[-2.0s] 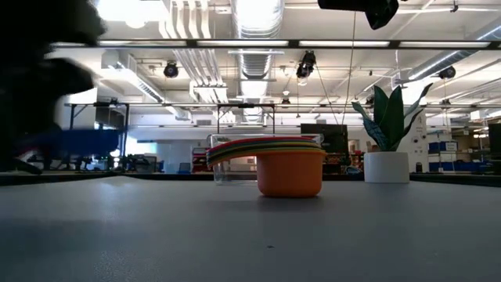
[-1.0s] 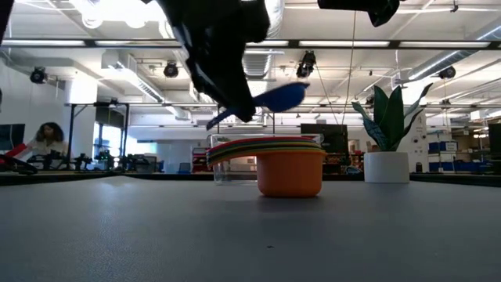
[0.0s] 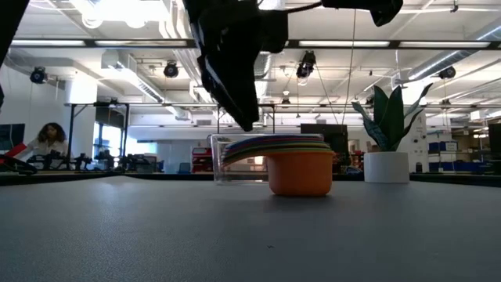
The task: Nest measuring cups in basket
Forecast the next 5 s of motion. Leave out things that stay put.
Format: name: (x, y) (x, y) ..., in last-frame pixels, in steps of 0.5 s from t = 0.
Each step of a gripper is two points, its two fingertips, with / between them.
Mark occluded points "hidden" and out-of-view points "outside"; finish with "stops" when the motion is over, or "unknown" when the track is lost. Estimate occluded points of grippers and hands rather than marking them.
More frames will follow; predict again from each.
blue measuring cup: (279, 146) (279, 146) (279, 146) (281, 146) (282, 146) (287, 146) (288, 146) (287, 134) (278, 109) (272, 104) (267, 105)
stack of measuring cups with orange outer cup: (289, 164) (289, 164) (289, 164) (291, 164) (294, 164) (297, 165) (298, 165) (297, 152) (287, 125) (279, 117) (272, 115)
robot's left gripper: (249, 129)/(255, 121) (252, 142)/(263, 137) (253, 158)/(261, 159) (247, 169)/(249, 169) (248, 169)/(253, 170) (250, 168)/(256, 170) (251, 168)/(254, 169) (251, 156)/(254, 157) (244, 131)/(246, 130) (240, 112)/(241, 110) (240, 110)/(241, 108)
robot's right gripper: outside outside outside outside outside/(327, 1) outside/(328, 3) stops

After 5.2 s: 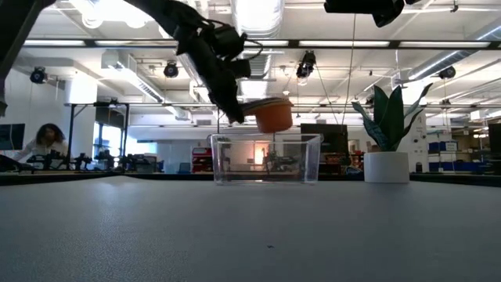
blue measuring cup: (265, 106) (267, 134) (266, 150) (264, 154) stops
stack of measuring cups with orange outer cup: (268, 114) (271, 144) (270, 161) (267, 164) stops
robot's left gripper: (242, 120)/(243, 119) (246, 150)/(246, 150) (245, 160)/(246, 160) (240, 160)/(240, 159) (238, 152)/(240, 151) (238, 94)/(239, 90) (198, 14)/(198, 14) outside outside (99, 14)/(99, 14) (102, 42)/(102, 42)
robot's right gripper: outside/(329, 4) (331, 0)/(330, 5) (331, 1)/(330, 5) (331, 1)/(330, 6) (331, 1)/(330, 6) outside/(322, 1) outside outside outside (405, 26)/(404, 28) (405, 73)/(405, 73)

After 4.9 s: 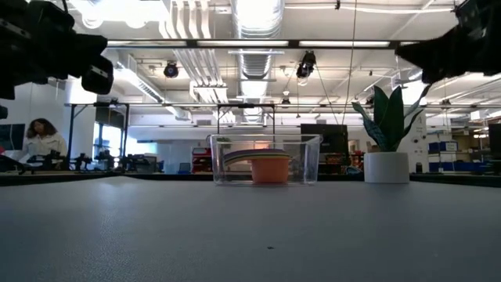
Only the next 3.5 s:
robot's right gripper: (404, 56)/(404, 56) (403, 81)/(403, 81) stops

